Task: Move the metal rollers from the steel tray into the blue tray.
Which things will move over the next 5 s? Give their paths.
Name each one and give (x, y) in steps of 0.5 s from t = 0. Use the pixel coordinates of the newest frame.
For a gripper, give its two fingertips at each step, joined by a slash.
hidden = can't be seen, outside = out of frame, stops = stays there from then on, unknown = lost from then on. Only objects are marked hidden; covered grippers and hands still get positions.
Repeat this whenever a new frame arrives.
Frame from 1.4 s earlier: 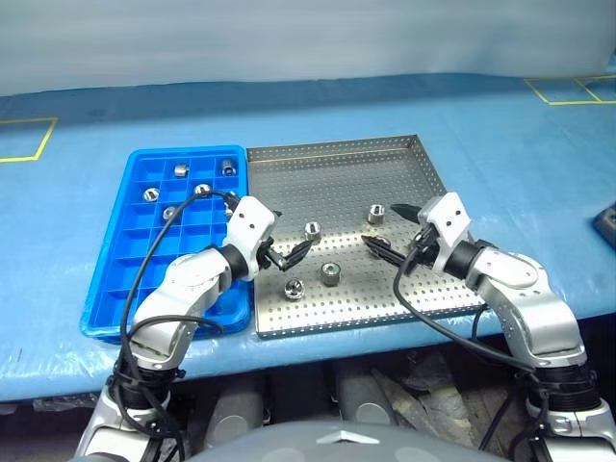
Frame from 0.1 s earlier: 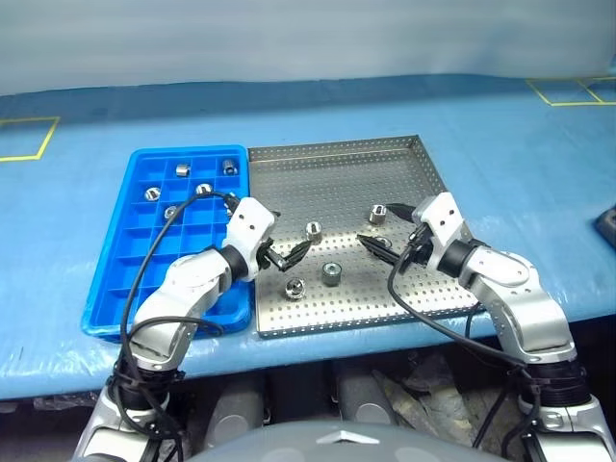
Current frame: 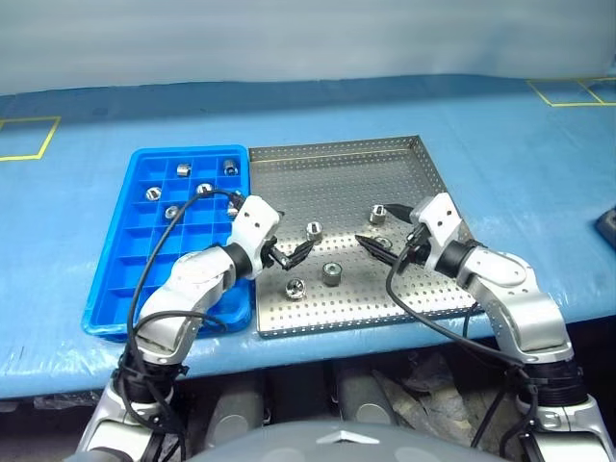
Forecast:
metal roller: (315, 232) (314, 232) (313, 231) (312, 231) (311, 230) (309, 228) (247, 203) (173, 214) (144, 231) (153, 232) hidden
metal roller: (332, 274) (332, 274) (331, 274) (330, 273) (330, 273) (330, 273) (330, 273) (339, 275) (346, 275) stops
metal roller: (295, 289) (295, 288) (294, 288) (294, 288) (294, 288) (294, 288) (294, 288) (302, 288) (309, 288) stops
metal roller: (378, 215) (378, 214) (377, 214) (376, 214) (376, 214) (376, 214) (376, 214) (390, 218) (400, 221) stops
left gripper: (285, 214)/(314, 242) (292, 217)/(319, 242) (300, 220)/(325, 242) (304, 223)/(324, 238) (304, 225)/(322, 234) (303, 224)/(321, 232) (240, 202)/(258, 208) (164, 214)/(184, 217) (135, 231)/(157, 232) (139, 228)/(166, 229) (163, 209)/(197, 205)
right gripper: (355, 235)/(383, 205) (354, 234)/(382, 205) (352, 234)/(381, 206) (351, 235)/(380, 206) (351, 235)/(380, 206) (351, 234)/(380, 206) (342, 236)/(370, 205) (310, 256)/(328, 217) (288, 268)/(301, 224) (286, 267)/(301, 223) (289, 264)/(305, 221)

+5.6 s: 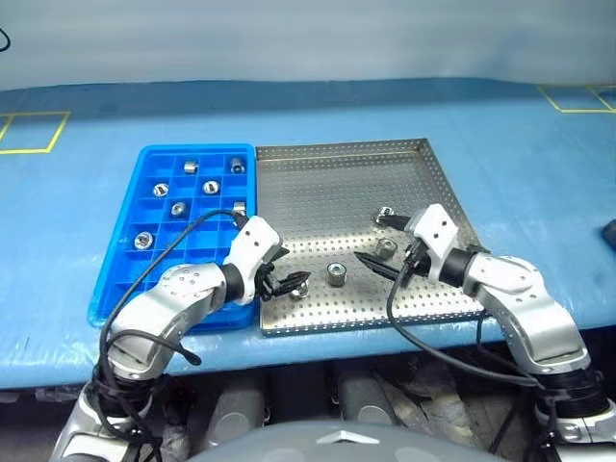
metal roller: (143, 241) (135, 244) (132, 245) (130, 247) (134, 245) (147, 237) (161, 229) hidden (137, 244) (131, 248) (126, 251)
metal roller: (337, 274) (328, 273) (327, 271) (306, 249) (255, 228) (205, 251) (155, 275) hidden hidden (115, 311) (112, 312)
metal roller: (299, 288) (292, 290) hidden hidden (291, 288) (299, 288) (308, 287) (312, 287) (297, 288) (289, 289) (284, 289)
metal roller: (384, 217) (374, 213) (372, 212) (370, 212) (374, 214) (386, 218) (399, 222) (406, 224) (382, 217) (371, 213) (366, 211)
metal roller: (385, 249) (376, 245) (374, 245) (372, 244) (372, 244) hidden hidden hidden (377, 247) (373, 246) (369, 244)
left gripper: (289, 251)/(311, 273) (320, 255)/(337, 282) (319, 259)/(334, 279) (298, 241)/(314, 256) (246, 222)/(266, 234) (196, 247)/(218, 256) (145, 272)/(169, 277) (166, 228)/(204, 235) (257, 243)/(288, 263) (280, 265)/(305, 289) (281, 269)/(301, 290)
right gripper: (354, 252)/(378, 218) (355, 253)/(382, 218) (356, 251)/(383, 216) (347, 251)/(373, 217) (329, 257)/(350, 221) (315, 263)/(332, 223) (302, 268)/(313, 226) (304, 262)/(318, 220) (341, 254)/(362, 217) (346, 252)/(371, 215) (344, 249)/(370, 212)

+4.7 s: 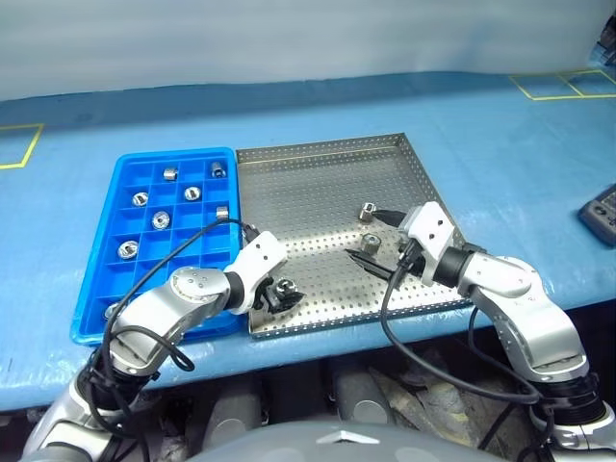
metal roller: (286, 290) (282, 288) (279, 286) (278, 286) (277, 286) (277, 287) (276, 287) (279, 286) (268, 269) (235, 226) (184, 245)
left gripper: (280, 269)/(304, 295) (282, 269)/(298, 288) (283, 267)/(293, 279) (271, 257)/(286, 275) (260, 248)/(280, 270) (266, 256)/(279, 282) (271, 267)/(277, 299) (277, 272)/(280, 298) (267, 257)/(273, 277) (231, 216)/(247, 233) (174, 239)/(196, 249)
right gripper: (345, 249)/(371, 213) (344, 248)/(369, 212) (342, 246)/(369, 210) (340, 247)/(367, 210) (339, 248)/(365, 211) (337, 248)/(363, 212) (337, 248)/(362, 213) (337, 248)/(362, 212) (332, 251)/(356, 215) (320, 262)/(340, 222) (313, 260)/(331, 221)

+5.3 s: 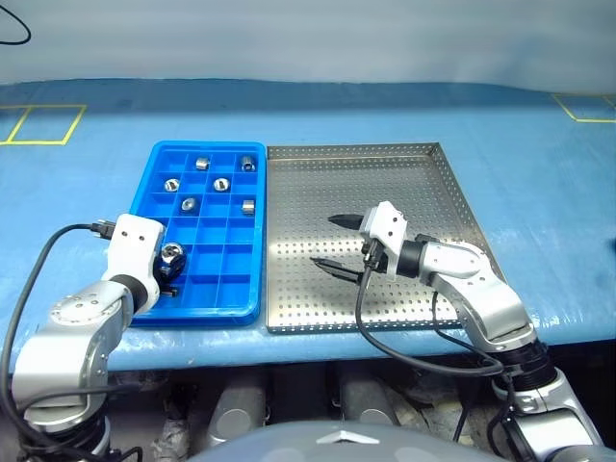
metal roller: hidden hidden (151, 236) (149, 237) (148, 238) (147, 238) (153, 234) (161, 229) (166, 225) (160, 228) (146, 235)
metal roller: (172, 254) (180, 262) hidden (175, 266) (174, 266) (172, 267) hidden hidden (188, 256) (182, 259) (170, 265)
metal roller: hidden hidden hidden (391, 217) (392, 215) (343, 206) (286, 210) (240, 214) (218, 219) (218, 230) hidden
metal roller: hidden hidden (389, 252) (389, 250) (388, 250) (386, 251) (391, 253) (398, 256) (404, 259) (398, 257) (389, 252)
metal roller: hidden hidden hidden hidden (424, 250) hidden hidden hidden (447, 263) (446, 262) hidden
left gripper: (162, 249)/(185, 256) (160, 244)/(195, 253) (249, 210)/(288, 244) (281, 226)/(313, 265) (283, 225)/(315, 264) (259, 227)/(295, 260) (219, 236)/(260, 263) (187, 249)/(232, 273) (172, 253)/(220, 273) (202, 240)/(247, 262) (263, 222)/(301, 251)
right gripper: (310, 258)/(327, 218) (311, 256)/(329, 217) (348, 222)/(375, 194) (366, 220)/(391, 198) (379, 218)/(399, 201) (332, 212)/(352, 198) (275, 219)/(295, 201) (231, 223)/(248, 204) (211, 225)/(227, 204) (255, 229)/(275, 205) (362, 244)/(391, 226)

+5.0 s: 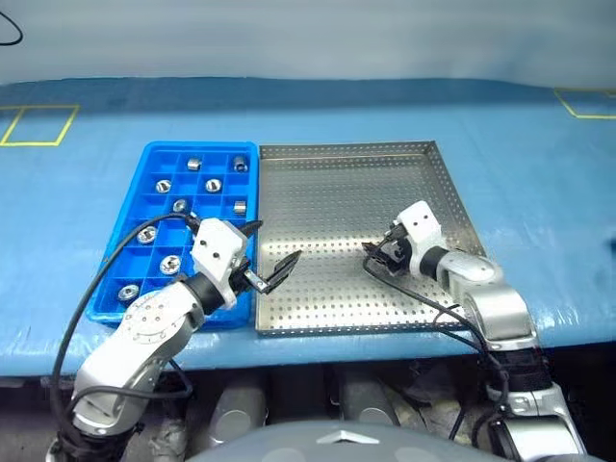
metal roller: (389, 252) (400, 253) (403, 256) (399, 252) (399, 247) (395, 244) (392, 242) (389, 240) (342, 218) (322, 224) (321, 227)
metal roller: hidden (420, 245) (417, 248) (418, 247) (418, 244) (415, 243) (412, 242) (410, 241) (362, 218) (345, 223) (344, 225)
left gripper: (263, 222)/(301, 251) (274, 222)/(309, 251) (279, 224)/(312, 254) (277, 225)/(310, 255) (274, 224)/(308, 254) (273, 224)/(308, 254) (273, 224)/(307, 255) (272, 224)/(307, 255) (305, 218)/(337, 255) (292, 200)/(324, 236) (302, 214)/(326, 244)
right gripper: (362, 244)/(391, 226) (371, 230)/(404, 214) (424, 243)/(454, 227) (412, 257)/(437, 235) (397, 254)/(423, 231) (401, 251)/(424, 229) (400, 250)/(423, 232) (399, 249)/(421, 234) (350, 226)/(370, 212) (334, 233)/(352, 215) (332, 236)/(350, 217)

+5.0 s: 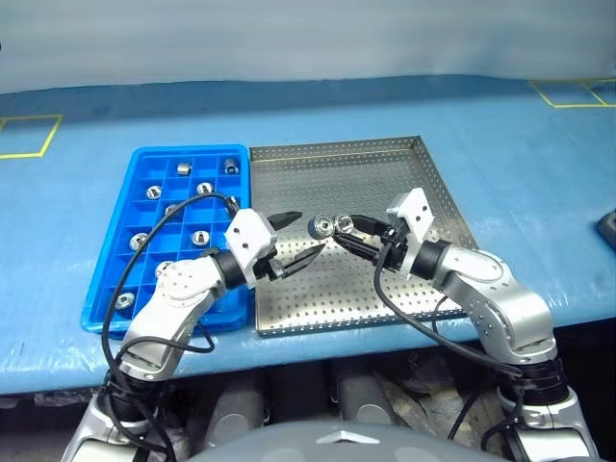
metal roller: (321, 227) (316, 229) (316, 228) (316, 228) (307, 232) (302, 233) (298, 233) (295, 234) (293, 233) (290, 232) (283, 235)
metal roller: (344, 225) (338, 227) (338, 226) (338, 226) (329, 228) (325, 228) (321, 228) (318, 228) (317, 227) (314, 226) (297, 219)
left gripper: (302, 214)/(326, 244) (309, 213)/(327, 241) (312, 217)/(325, 241) (312, 217)/(325, 241) (302, 220)/(319, 243) (297, 222)/(314, 243) (292, 223)/(311, 244) (288, 224)/(308, 243) (285, 224)/(306, 242) (281, 224)/(304, 241) (275, 224)/(298, 242)
right gripper: (332, 236)/(350, 217) (328, 238)/(345, 218) (328, 238)/(345, 218) (328, 237)/(345, 218) (321, 240)/(336, 219) (316, 240)/(332, 219) (313, 240)/(328, 219) (310, 240)/(326, 219) (308, 239)/(324, 218) (305, 238)/(321, 218) (335, 227)/(364, 205)

